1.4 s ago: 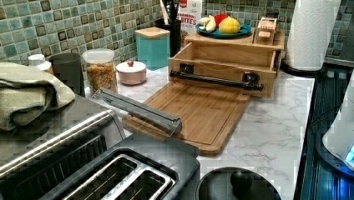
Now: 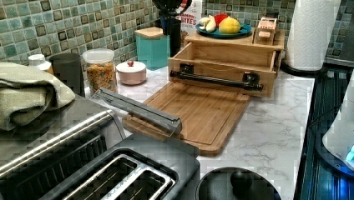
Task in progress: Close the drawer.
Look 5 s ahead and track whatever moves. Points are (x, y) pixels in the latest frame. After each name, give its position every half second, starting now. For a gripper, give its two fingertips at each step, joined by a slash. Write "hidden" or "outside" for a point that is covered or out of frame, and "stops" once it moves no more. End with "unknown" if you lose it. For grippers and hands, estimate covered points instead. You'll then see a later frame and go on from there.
wooden drawer with black handle: (224, 69) (224, 69) (224, 69) (224, 69) (224, 69) (224, 69) (226, 66) (233, 56) (236, 51) stops
black robot gripper: (166, 35)/(168, 34) (171, 53)/(173, 52) (176, 73)/(178, 71) (192, 92)/(194, 90) (205, 107)/(207, 105) (208, 95)/(209, 93) (211, 89)/(212, 87) (215, 76)/(217, 74) (219, 68)/(220, 66) stops

